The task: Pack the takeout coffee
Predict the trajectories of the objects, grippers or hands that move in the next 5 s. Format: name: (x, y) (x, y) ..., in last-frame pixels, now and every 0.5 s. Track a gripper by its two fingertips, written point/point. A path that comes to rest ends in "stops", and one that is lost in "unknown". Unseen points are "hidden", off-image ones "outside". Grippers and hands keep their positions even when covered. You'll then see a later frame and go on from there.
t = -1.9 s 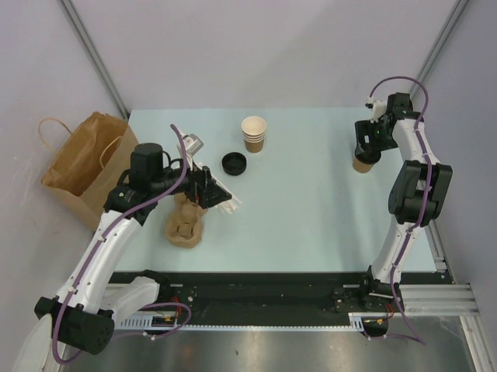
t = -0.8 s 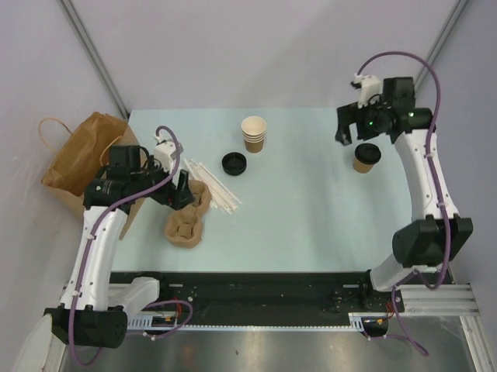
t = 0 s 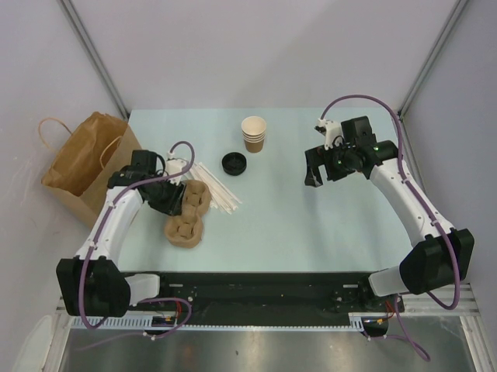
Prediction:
robot's left gripper: (170, 208)/(181, 213) (172, 209)/(179, 212) (175, 212)/(177, 213) (175, 212)/(177, 213) (172, 209)/(173, 209) (172, 204)/(172, 205) (174, 209)/(174, 209) stops
robot's right gripper: (306, 182)/(328, 174) (305, 182)/(327, 173) (305, 181)/(327, 173) (305, 182)/(326, 173) (304, 182)/(325, 174) (285, 188)/(302, 178) (241, 191)/(248, 188) (202, 201)/(206, 200) (201, 208)/(206, 208) stops

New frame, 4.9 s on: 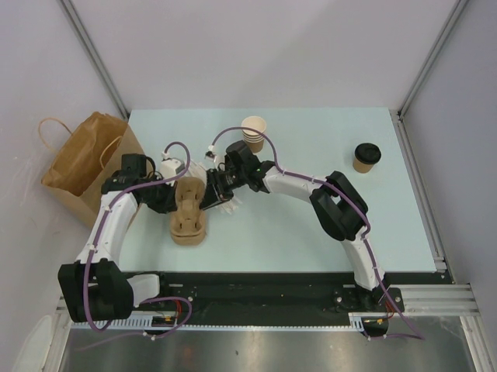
robot's left gripper: (176, 208)/(176, 208) (176, 209)/(176, 209) (172, 203)/(180, 207) (183, 204)/(195, 211) (192, 206)/(202, 212) (195, 209)/(201, 212) (198, 213)/(198, 213) (191, 206)/(200, 210) (194, 200)/(199, 203) stops
robot's right gripper: (200, 209)/(203, 209) (202, 211)/(203, 211) (201, 210)/(201, 210) (198, 209)/(198, 209) (198, 209)/(198, 209) (199, 209)/(199, 209) (199, 208)/(199, 208) (202, 203)/(203, 203) (216, 193)/(217, 193) stops

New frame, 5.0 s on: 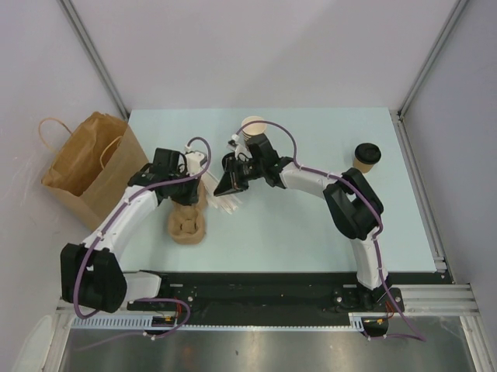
brown pulp cup carrier: (188, 208) (187, 206) (188, 208) (189, 208) (189, 208) (189, 208) (189, 208) (189, 208) (189, 208) (189, 206) (186, 196)
robot's left gripper: (197, 200)/(197, 200) (194, 198)/(194, 198) (193, 194)/(193, 194) (194, 193)/(200, 196) (196, 197)/(202, 199) (197, 198)/(201, 200) (198, 199)/(201, 201) (200, 199)/(200, 199) (199, 199)/(199, 199) (199, 198)/(199, 198) (197, 184)/(197, 184)
robot's right gripper: (215, 194)/(215, 195) (207, 195)/(210, 195) (201, 194)/(205, 196) (209, 195)/(213, 196) (209, 195)/(213, 196) (209, 194)/(213, 196) (209, 194)/(213, 196) (208, 196)/(212, 197) (203, 197)/(207, 199) stops

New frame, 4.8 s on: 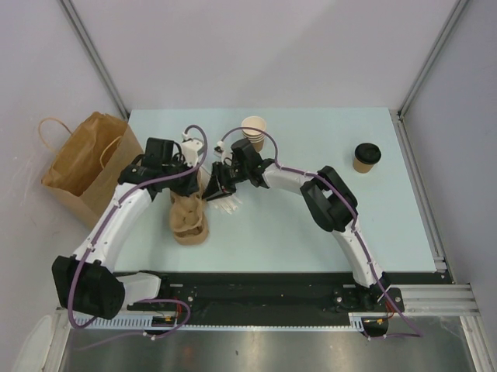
brown pulp cup carrier: (186, 201) (186, 186) (194, 176) (199, 173) (200, 172) (217, 165) (244, 153) (323, 153) (336, 183) (340, 197) (342, 199)
robot's left gripper: (198, 189)/(198, 189) (197, 173)/(197, 173) (210, 163)/(210, 163) (211, 162)/(211, 162) (211, 159)/(211, 159) (212, 159)/(212, 159) (195, 151)/(218, 163) (182, 154)/(204, 167) (173, 163)/(196, 178) (144, 156)/(172, 167) (69, 138)/(107, 146)
robot's right gripper: (203, 199)/(207, 200) (213, 183)/(219, 184) (215, 176)/(222, 172) (216, 181)/(223, 177) (214, 174)/(224, 169) (211, 180)/(216, 178) (246, 173)/(246, 173) (336, 167)/(336, 167) (361, 203)/(361, 203) (349, 204)/(351, 205) (346, 196)/(364, 197)

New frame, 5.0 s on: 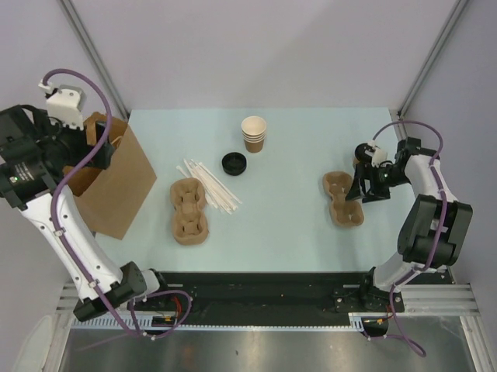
brown paper bag: (99, 175) (99, 175) (99, 175) (99, 141) (153, 83) (240, 154) (268, 184) (265, 190) (256, 195) (253, 198) (253, 198)
robot's left gripper: (76, 141)/(113, 148) (78, 156)/(110, 165) (103, 182)/(116, 186) (86, 138)/(86, 138) (148, 109)/(148, 109) (212, 170)/(212, 170) (241, 197)/(241, 197) (248, 193)/(245, 197) (247, 172)/(237, 196) (220, 177)/(219, 209) (185, 163)/(205, 199)
robot's right gripper: (346, 199)/(362, 200) (342, 183)/(362, 179) (340, 178)/(360, 176) (344, 173)/(364, 172) (365, 164)/(385, 164) (372, 151)/(393, 148) (351, 158)/(369, 149) (339, 173)/(354, 159) (330, 173)/(344, 160) (310, 163)/(327, 144) (271, 168)/(283, 144)

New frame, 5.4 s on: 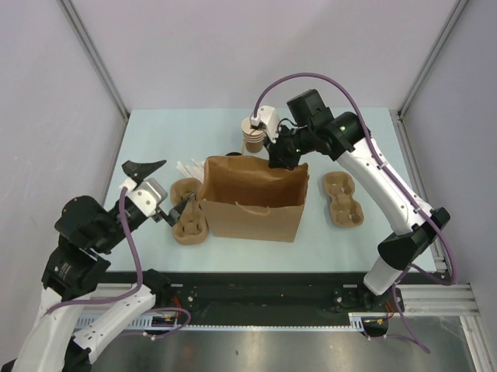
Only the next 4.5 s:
brown paper bag: (253, 198) (276, 175) (273, 183) (271, 198) (275, 199) (276, 199) (259, 204) (237, 214) (251, 216) (257, 214)
robot's left gripper: (168, 160)/(195, 189) (168, 136)/(198, 155) (187, 133)/(211, 146) (194, 132)/(218, 143) (211, 138)/(231, 153) (223, 147)/(238, 160) (239, 157)/(239, 158) (242, 163)/(242, 163) (241, 156)/(246, 159) (240, 156)/(253, 165)
robot's right gripper: (270, 165)/(270, 165) (302, 159)/(302, 159) (299, 161)/(299, 161) (295, 177)/(298, 179) (297, 174)/(317, 180) (329, 163)/(354, 157) (349, 174)/(374, 167) (357, 166)/(376, 153) (345, 152)/(358, 137) (340, 159)/(344, 145)

